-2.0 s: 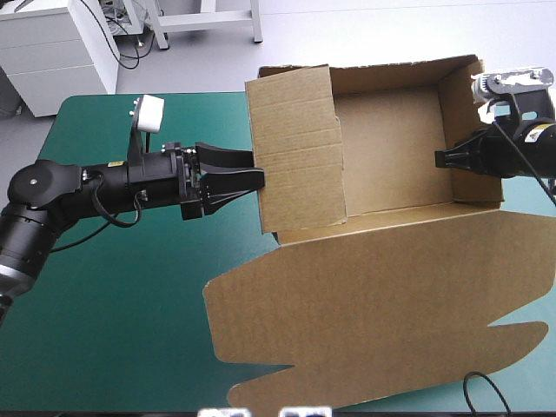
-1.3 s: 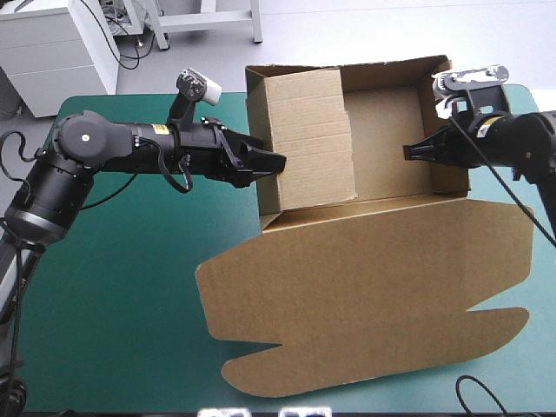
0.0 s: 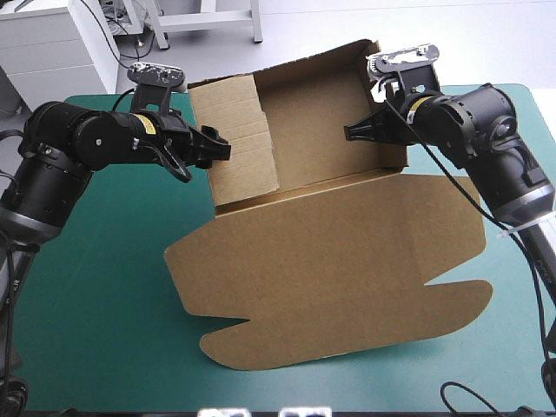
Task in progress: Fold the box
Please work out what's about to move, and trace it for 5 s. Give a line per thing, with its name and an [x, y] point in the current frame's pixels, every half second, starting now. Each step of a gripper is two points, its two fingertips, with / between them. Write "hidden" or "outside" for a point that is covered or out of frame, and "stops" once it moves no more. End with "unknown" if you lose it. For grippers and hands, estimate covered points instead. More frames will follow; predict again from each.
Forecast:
brown cardboard box: [320, 220] [320, 221] [317, 219] [303, 211] [295, 204] [293, 201] [291, 198] [299, 195] [320, 194] [324, 199] [333, 203]
left gripper: [226, 154]/[219, 142] [224, 155]/[217, 142] [222, 155]/[217, 144] [193, 165]/[192, 147] [141, 184]/[135, 156] [100, 194]/[88, 173] [60, 204]/[41, 191] [45, 211]/[22, 203] [80, 208]/[60, 200] [136, 194]/[127, 185] [178, 170]/[171, 160]
right gripper: [370, 134]/[382, 131] [365, 132]/[377, 129] [363, 131]/[375, 129] [361, 131]/[373, 128] [361, 129]/[373, 127] [362, 129]/[375, 126] [364, 128]/[376, 125] [380, 124]/[393, 121] [415, 117]/[427, 114] [414, 121]/[427, 117] [415, 124]/[427, 121]

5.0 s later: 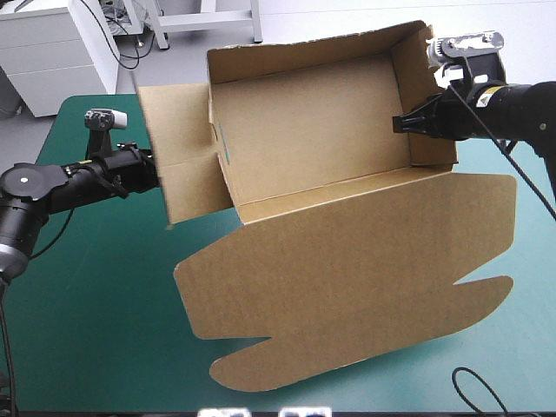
brown cardboard box: [333, 203] [337, 210] [316, 195] [306, 189] [304, 181] [299, 187] [298, 192] [303, 194] [304, 212] [301, 251] [295, 263]
left gripper: [178, 170]/[171, 160] [214, 141]/[210, 133] [211, 131]/[206, 121] [214, 135]/[204, 125] [224, 133]/[208, 127] [213, 136]/[194, 125] [208, 137]/[186, 124] [213, 141]/[190, 130] [216, 154]/[193, 146] [214, 176]/[196, 170] [208, 184]/[192, 180]
right gripper: [415, 124]/[427, 121] [413, 123]/[425, 120] [390, 117]/[402, 113] [378, 114]/[390, 111] [366, 114]/[378, 111] [358, 118]/[370, 114] [355, 121]/[367, 117] [360, 123]/[372, 120] [360, 136]/[372, 133] [355, 160]/[366, 158] [349, 171]/[361, 168]

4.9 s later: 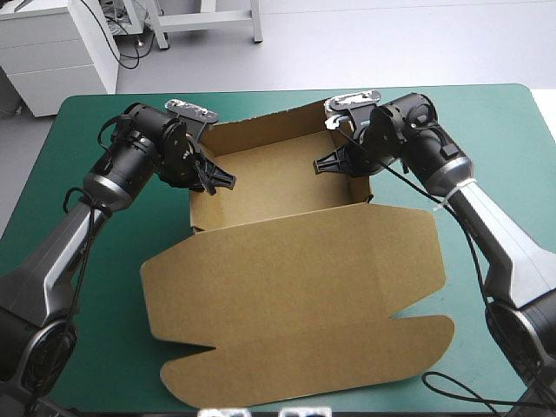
brown cardboard box: [294, 263] [302, 265] [312, 273] [305, 281] [301, 283] [299, 283] [299, 282] [299, 282] [299, 282] [302, 284] [308, 287]
left gripper: [208, 184]/[192, 180] [208, 185]/[193, 182] [219, 192]/[205, 190] [225, 196]/[213, 193] [229, 194]/[217, 191] [241, 193]/[211, 184] [237, 182]/[200, 169] [201, 208]/[168, 188] [141, 286]/[114, 253] [121, 330]/[98, 292] [127, 352]/[107, 316]
right gripper: [349, 170]/[361, 168] [351, 172]/[362, 170] [364, 181]/[375, 179] [359, 195]/[370, 192] [358, 200]/[369, 197] [342, 208]/[376, 201] [331, 205]/[383, 194] [339, 192]/[388, 181] [345, 184]/[392, 174] [349, 187]/[387, 179] [352, 197]/[376, 191]

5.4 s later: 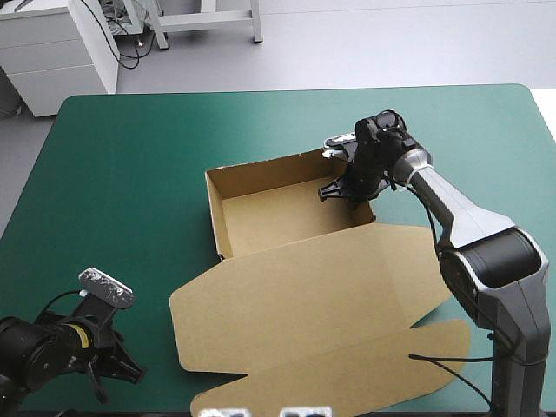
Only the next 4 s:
brown cardboard box: [313, 289] [389, 251] [454, 218] stops
left gripper: [132, 369]/[114, 335] [130, 365]/[112, 331] [129, 361]/[111, 328] [129, 361]/[111, 328] [133, 355]/[116, 321] [139, 349]/[123, 314] [150, 343]/[136, 306] [149, 345]/[136, 308] [149, 347]/[136, 311]
right gripper: [355, 205]/[367, 202] [455, 185]/[466, 184] [538, 169]/[550, 171] [524, 157]/[554, 165] [528, 116]/[554, 127] [505, 130]/[533, 130] [461, 212]/[464, 187] [434, 314]/[434, 269] [436, 369]/[442, 322]

